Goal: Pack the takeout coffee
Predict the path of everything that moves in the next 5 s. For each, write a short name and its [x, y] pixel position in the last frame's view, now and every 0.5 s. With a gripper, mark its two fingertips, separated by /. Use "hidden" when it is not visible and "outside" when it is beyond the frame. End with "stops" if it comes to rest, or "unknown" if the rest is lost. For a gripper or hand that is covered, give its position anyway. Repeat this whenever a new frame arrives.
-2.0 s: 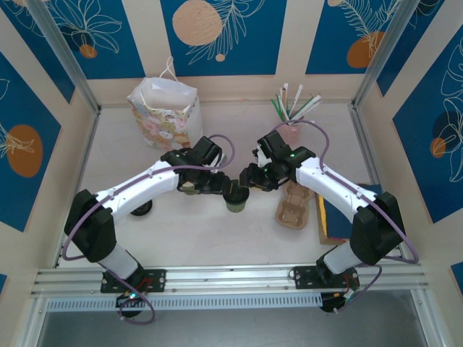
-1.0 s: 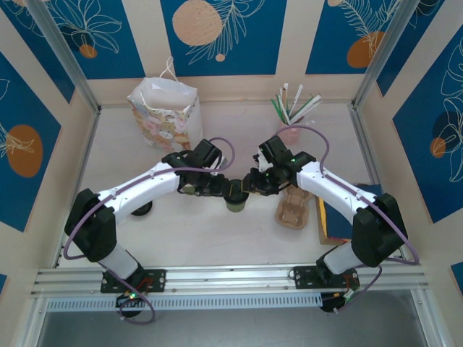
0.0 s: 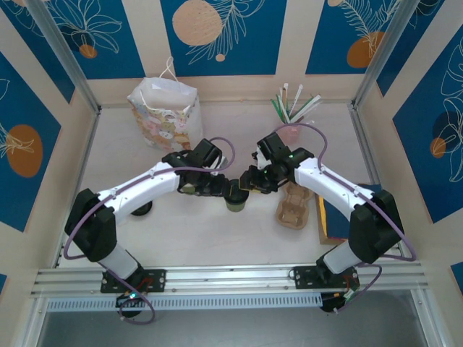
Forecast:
robot's left gripper: [222, 194]/[228, 194] [222, 194]/[228, 194] [223, 194]/[228, 194] [224, 195]/[229, 195] [224, 194]/[229, 194] [224, 188]/[230, 188] [224, 182]/[229, 183] [225, 183]/[230, 184] [226, 185]/[230, 185] [224, 182]/[231, 183] [220, 187]/[226, 187]
robot's right gripper: [243, 188]/[251, 190] [239, 180]/[248, 182] [239, 180]/[246, 181] [238, 180]/[244, 182] [238, 180]/[246, 181] [241, 181]/[250, 183] [244, 186]/[252, 187] [244, 188]/[251, 189] stops

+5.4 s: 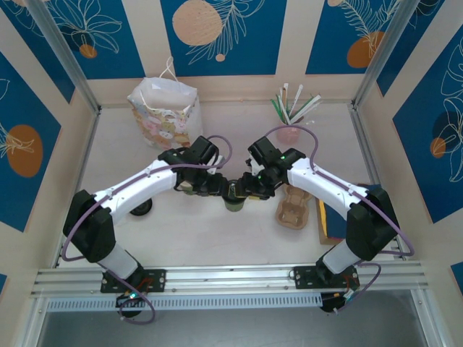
robot's left gripper: [220, 194]/[226, 194] [222, 194]/[228, 194] [223, 195]/[228, 195] [223, 195]/[228, 195] [223, 189]/[231, 190] [215, 171]/[235, 171] [195, 147]/[222, 145] [177, 129]/[200, 124] [156, 108]/[176, 99] [159, 118]/[176, 112] [163, 118]/[170, 115]
robot's right gripper: [239, 196]/[250, 197] [240, 195]/[249, 197] [240, 196]/[248, 198] [240, 196]/[248, 198] [240, 192]/[250, 193] [243, 177]/[257, 180] [252, 156]/[276, 161] [272, 151]/[296, 158] [275, 153]/[298, 162] stops

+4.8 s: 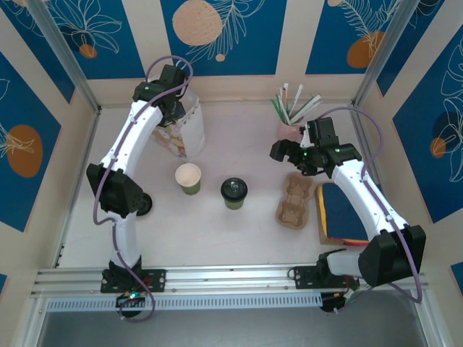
patterned paper bag: [174, 119] [178, 121] [179, 123] [177, 129] [177, 136] [177, 142] [180, 152] [180, 162] [180, 167] [176, 167] [183, 160]
lidless green paper cup: [189, 179] [189, 179] [189, 179] [189, 180] [189, 185] [190, 190] [192, 201] [194, 212] [195, 217] stops
robot's left gripper: [160, 118]/[172, 114] [164, 123]/[168, 122] [157, 129]/[160, 128] [158, 134]/[161, 134] [159, 144]/[162, 143] [160, 150]/[162, 150] [159, 161]/[161, 161] [159, 168]/[160, 168] [157, 178]/[160, 177] [148, 165]/[162, 164] [158, 157]/[160, 157]
robot's right gripper: [275, 154]/[298, 163] [274, 154]/[296, 164] [270, 156]/[292, 165] [269, 155]/[291, 164] [265, 157]/[288, 165] [263, 158]/[285, 166] [260, 160]/[282, 167] [257, 162]/[279, 169] stops

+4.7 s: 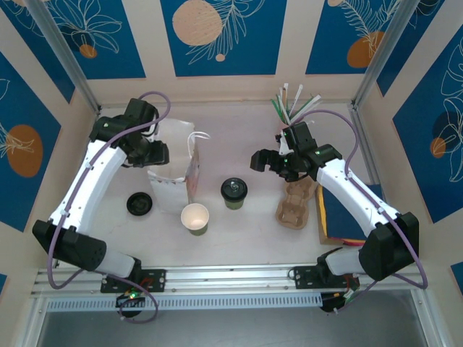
patterned paper bag: [174, 165] [188, 157] [193, 158] [192, 159] [186, 159] [181, 160] stops
robot's left gripper: [150, 161]/[163, 160] [165, 153]/[165, 153] [171, 153]/[172, 153] [165, 154]/[181, 153] [157, 155]/[181, 154] [154, 160]/[178, 159] [147, 163]/[176, 160] [134, 143]/[165, 139] [171, 122]/[201, 121] [235, 128]/[262, 132] [270, 158]/[295, 166]
robot's right gripper: [255, 166]/[278, 172] [256, 165]/[280, 171] [257, 165]/[280, 171] [257, 165]/[280, 171] [257, 165]/[280, 172] [257, 165]/[280, 172] [256, 165]/[280, 172] [256, 165]/[280, 172] [263, 163]/[287, 170] [295, 168]/[319, 180] [304, 187]/[327, 202]

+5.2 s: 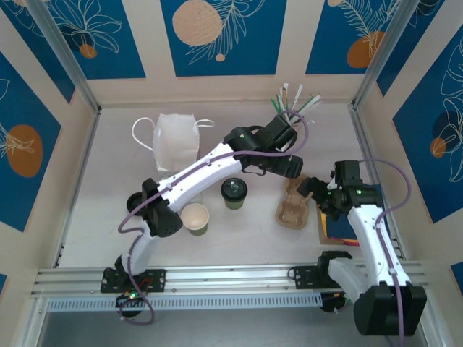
brown pulp cup carrier: [296, 200] [296, 200] [293, 200] [287, 198] [287, 198] [287, 198] [287, 198] [286, 198] [281, 199] [277, 200] [276, 199]
brown pulp cup carrier: [296, 202] [296, 202] [293, 201] [287, 200] [287, 200] [287, 200] [287, 200] [286, 200] [281, 201] [277, 201] [276, 201]
robot's left gripper: [271, 162]/[295, 169] [269, 164]/[293, 171] [266, 163]/[291, 170] [267, 163]/[288, 169] [272, 178]/[285, 181] [278, 188]/[289, 191] [282, 194]/[292, 198] [281, 195]/[291, 199] [274, 196]/[283, 201] [267, 196]/[278, 201] [269, 197]/[276, 200]
robot's right gripper: [302, 192]/[322, 208] [293, 191]/[312, 206] [283, 190]/[302, 202] [289, 184]/[307, 198] [305, 187]/[325, 203] [307, 191]/[329, 208] [310, 193]/[331, 211] stops

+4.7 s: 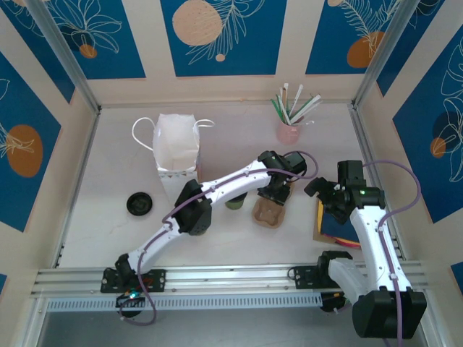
brown pulp cup carrier: [276, 200] [276, 199] [276, 196] [276, 196] [277, 196] [277, 197] [277, 197] [278, 196] [279, 196] [280, 195] [281, 191]
robot's left gripper: [268, 196]/[277, 201] [269, 196]/[276, 199] [271, 192]/[278, 195] [271, 193]/[278, 195] [272, 193]/[278, 196] [272, 193]/[278, 196] [273, 194]/[279, 196] [275, 195]/[280, 197] [277, 195]/[282, 196] [277, 194]/[282, 196] [278, 189]/[283, 191]
robot's right gripper: [312, 192]/[333, 211] [312, 192]/[333, 211] [301, 190]/[314, 203] [296, 188]/[299, 195] [295, 188]/[296, 191] [295, 190]/[297, 194] [294, 190]/[296, 194] [294, 189]/[296, 194] [294, 189]/[296, 194] [297, 189]/[302, 199] [309, 186]/[321, 206]

